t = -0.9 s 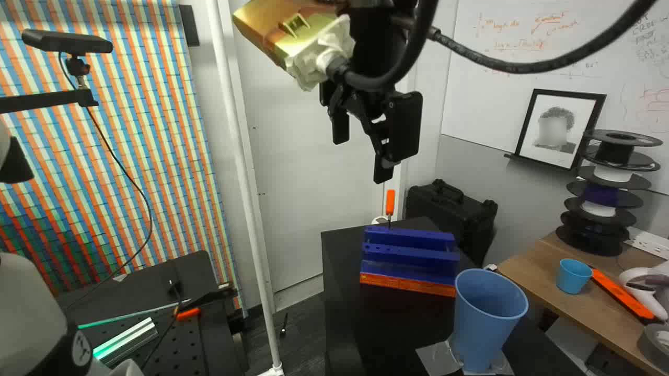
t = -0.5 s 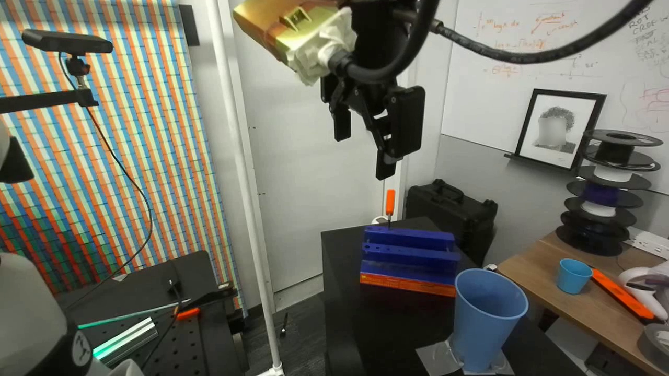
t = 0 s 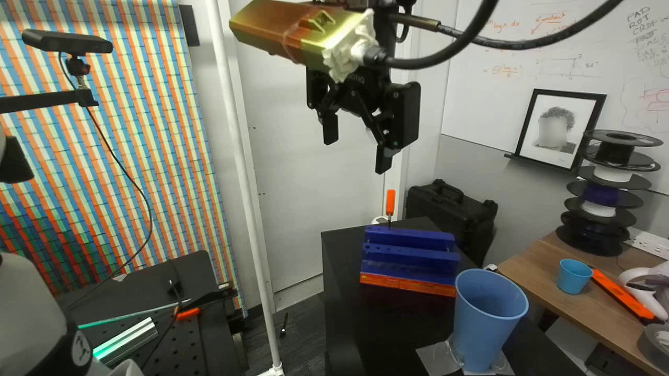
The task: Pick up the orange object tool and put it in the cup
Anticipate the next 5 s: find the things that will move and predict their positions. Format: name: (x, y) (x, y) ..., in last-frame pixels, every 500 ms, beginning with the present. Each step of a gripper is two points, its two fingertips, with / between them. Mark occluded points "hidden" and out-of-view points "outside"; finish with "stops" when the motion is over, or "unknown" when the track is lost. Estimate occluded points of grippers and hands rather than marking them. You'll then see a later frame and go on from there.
orange T-handle hex key: (390, 206) (390, 206) (393, 205) (396, 204) (399, 204) (416, 179) (432, 155) (453, 148) (491, 206) (501, 208) (493, 171)
gripper: (381, 169)/(332, 144) (409, 187)/(356, 176) (429, 199)/(380, 195) (420, 204)/(381, 202) (406, 208)/(393, 207) (403, 194)/(394, 194) (401, 146)/(391, 147) (474, 141)/(460, 142) (527, 232)/(509, 227) (530, 204)/(514, 201) (535, 160)/(519, 159)

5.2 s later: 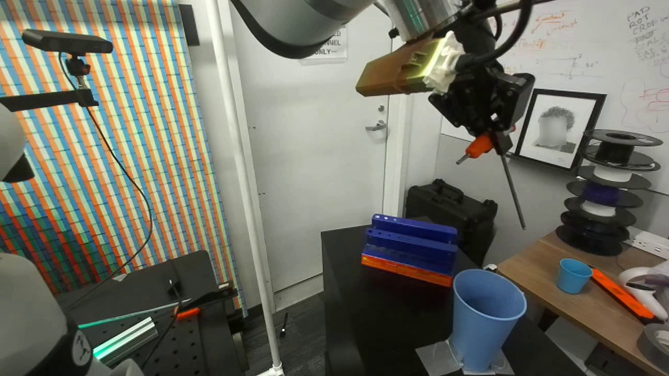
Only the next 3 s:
orange T-handle hex key: (489, 157) (459, 171) (444, 190) (451, 216) (457, 242) (460, 268) (461, 295)
gripper: (506, 150)/(493, 149) (452, 171)/(443, 168) (455, 179)/(446, 174) (461, 208)/(452, 201) (463, 253)/(455, 244) (491, 254)/(482, 240) (503, 229)/(473, 184)

